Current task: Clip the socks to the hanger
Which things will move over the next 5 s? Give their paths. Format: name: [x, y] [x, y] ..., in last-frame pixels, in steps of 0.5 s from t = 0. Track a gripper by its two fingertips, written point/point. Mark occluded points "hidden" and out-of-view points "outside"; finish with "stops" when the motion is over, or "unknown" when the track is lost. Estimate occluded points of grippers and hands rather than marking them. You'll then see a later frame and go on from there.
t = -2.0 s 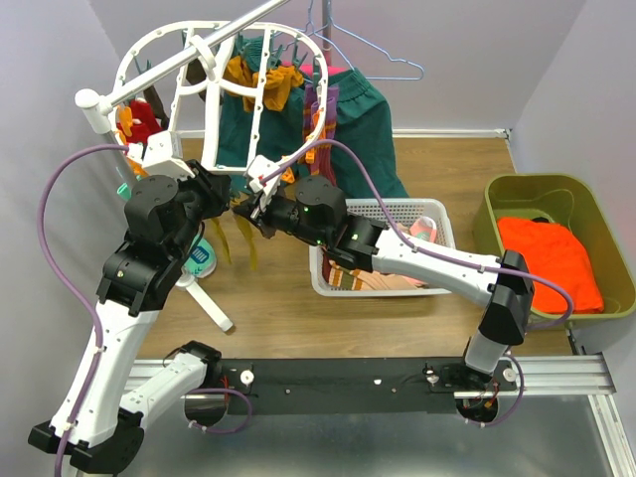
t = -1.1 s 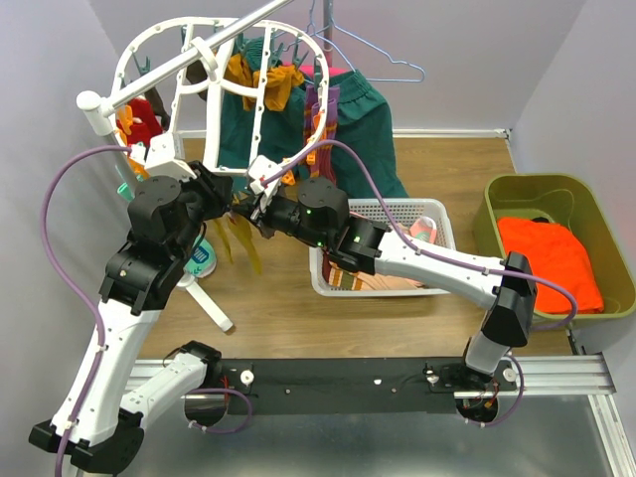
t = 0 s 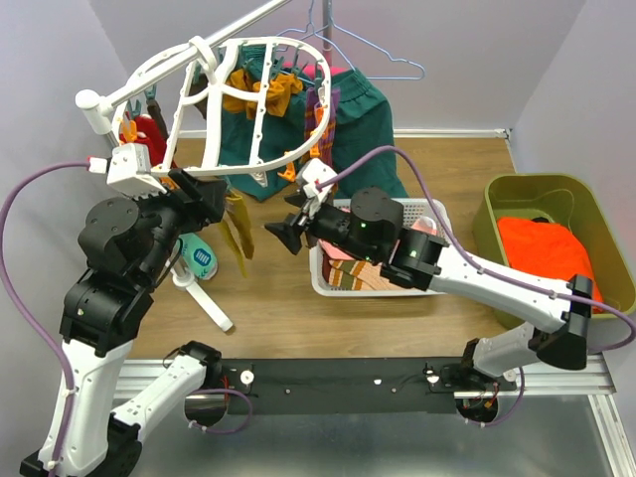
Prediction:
robot's left gripper: [195, 186]/[224, 180] [227, 180]/[250, 177] [256, 177]/[279, 175] [249, 177]/[272, 173] [247, 177]/[270, 172] [247, 177]/[270, 172] [247, 178]/[269, 173] [240, 175]/[264, 170] [248, 171]/[264, 169] [251, 171]/[261, 170] [253, 170]/[261, 169]
robot's right gripper: [266, 223]/[284, 198] [288, 227]/[309, 205] [285, 206]/[303, 186] [265, 206]/[278, 183] [260, 199]/[272, 177] [258, 192]/[270, 171] [258, 185]/[262, 177] [257, 186]/[259, 181] [258, 187]/[260, 182] [258, 188]/[260, 182] [276, 218]/[292, 190]

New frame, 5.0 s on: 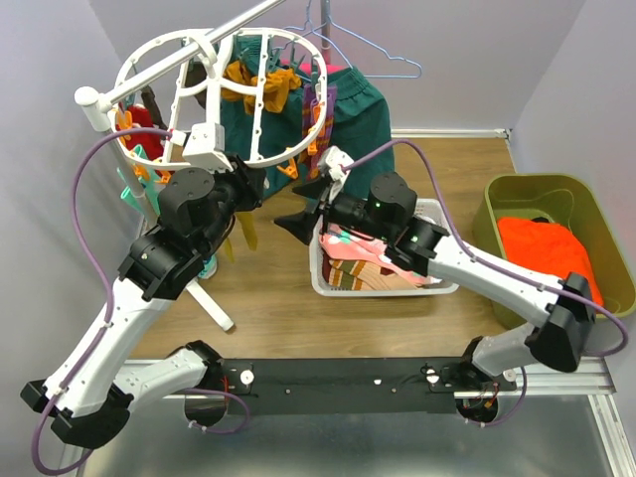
pink sock with mint spots: [378, 254] [378, 254] [378, 255] [377, 256] [375, 256] [375, 256] [375, 247] [366, 222] [334, 217] [314, 243] [306, 254]
robot's right gripper: [276, 218]/[293, 190] [339, 244]/[362, 229] [331, 254]/[346, 241] [316, 245]/[327, 235] [322, 232]/[327, 228] [319, 240]/[324, 235] [334, 219]/[334, 219] [366, 175]/[366, 175] [347, 173]/[347, 173] [290, 224]/[290, 224] [283, 216]/[283, 216]

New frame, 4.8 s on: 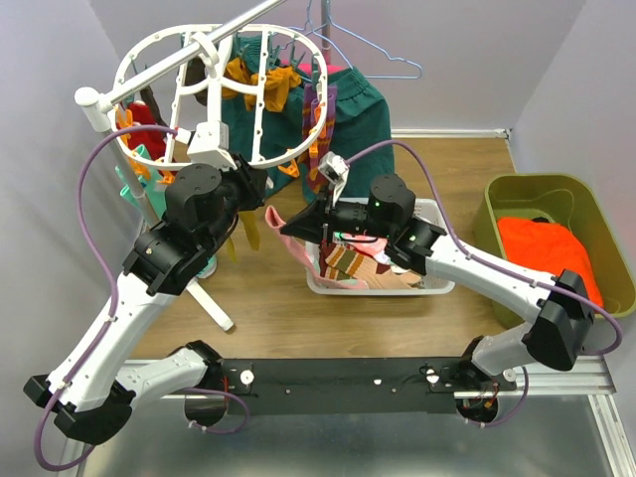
mustard yellow sock: [248, 220] [243, 221] [247, 220] [245, 220] [247, 219] [241, 220] [241, 218] [239, 219] [232, 217] [209, 220] [236, 223]
pink sock with mint spots: [305, 258] [307, 247] [308, 241] [306, 233] [305, 228] [305, 228] [300, 221] [295, 216] [277, 228] [241, 231] [271, 210]
robot's left gripper: [256, 171]/[263, 171] [256, 172]/[263, 171] [256, 173]/[263, 172] [256, 173]/[263, 172] [255, 171]/[262, 171] [238, 170]/[266, 167] [229, 168]/[258, 165] [222, 170]/[251, 166] [209, 163]/[238, 158] [203, 161]/[232, 156] [234, 170]/[260, 170]
robot's right gripper: [281, 227]/[281, 227] [283, 207]/[283, 207] [282, 199]/[282, 199] [280, 191]/[280, 191] [275, 183]/[275, 183] [267, 189]/[275, 175] [292, 220]/[311, 197] [298, 259]/[316, 239] [256, 248]/[266, 232] [217, 273]/[226, 254] [253, 287]/[263, 264]

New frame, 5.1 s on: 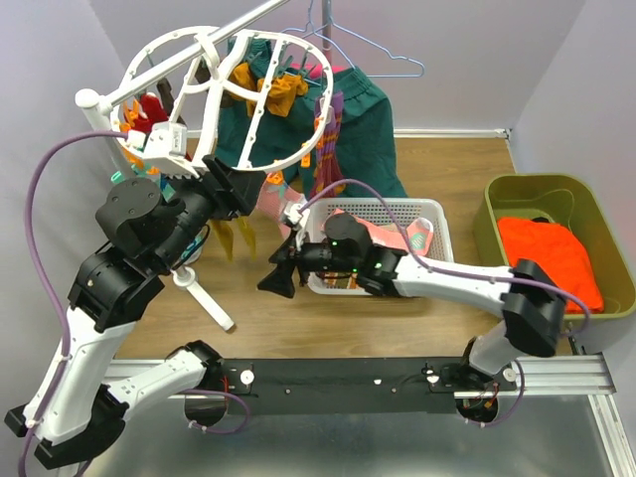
mustard yellow sock: [243, 223] [242, 220] [240, 222] [239, 222] [234, 223] [231, 223] [217, 221] [212, 226] [208, 226] stops
pink sock with mint spots: [279, 206] [260, 243] [274, 228] [269, 233] [269, 232] [268, 231] [256, 241] [237, 251] [241, 246] stops
robot's left gripper: [239, 172]/[263, 172] [258, 173]/[276, 173] [256, 175]/[272, 174] [254, 175]/[270, 174] [253, 175]/[269, 174] [252, 177]/[268, 176] [235, 188]/[260, 185] [237, 193]/[257, 190] [245, 190]/[249, 190] stops
robot's right gripper: [258, 284]/[268, 260] [292, 230]/[306, 207] [288, 196]/[300, 172] [280, 192]/[289, 168] [281, 183]/[283, 176] [278, 188]/[279, 184] [258, 199]/[259, 195] [252, 200]/[253, 197] [252, 215]/[258, 197] [318, 222]/[336, 205] [334, 237]/[352, 225]

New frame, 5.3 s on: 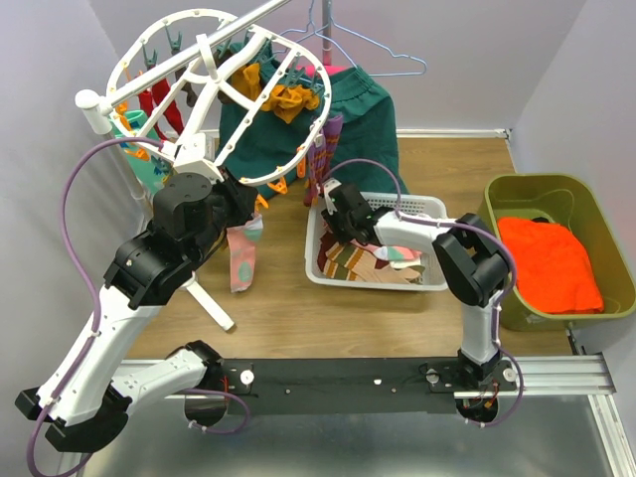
pink sock with mint spots: [380, 237] [384, 237] [376, 219] [329, 213] [279, 252] [281, 254] [283, 256] [285, 246] [285, 242] [286, 238] [288, 236]
robot's right gripper: [338, 233]/[345, 229] [351, 222]/[351, 222] [357, 198]/[357, 198] [338, 166]/[338, 166] [262, 252]/[262, 252] [263, 251]/[263, 251] [268, 243]/[268, 243] [269, 230]/[269, 230] [270, 226]/[270, 226] [267, 219]/[267, 219] [270, 220]/[270, 220]

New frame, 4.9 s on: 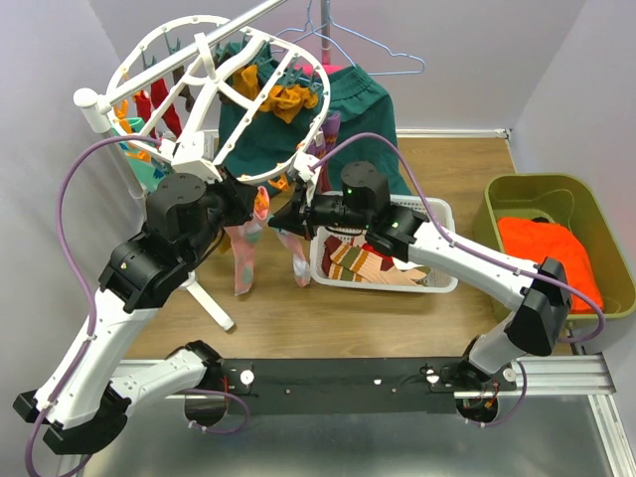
mustard yellow sock: [206, 227] hidden hidden hidden hidden [226, 225] [226, 221] [231, 223] [232, 224] hidden hidden
pink sock with mint spots: [242, 245] [240, 245] [239, 245] [241, 245] [243, 244] [250, 239] [249, 236] [254, 235] [254, 235] [245, 240] [233, 245]
pink sock with mint spots: [287, 236] [289, 236] [289, 235] [286, 234] [282, 233] [272, 230] [277, 222] [278, 222] [277, 225] [268, 235] [254, 248]
robot's left gripper: [249, 187]/[253, 187] [242, 186]/[246, 186] [242, 187]/[246, 187] [244, 187]/[248, 187] [234, 189]/[259, 187] [225, 191]/[248, 187] [221, 191]/[243, 188] [222, 194]/[244, 191] [227, 193]/[249, 191] stops
robot's right gripper: [269, 221]/[269, 221] [274, 222]/[274, 222] [274, 221]/[274, 221] [270, 217]/[270, 217] [269, 216]/[269, 216] [277, 217]/[283, 199] [307, 187]/[316, 169] [291, 189]/[294, 170] [291, 188]/[292, 180] [257, 201]/[261, 193] [238, 201]/[245, 195]

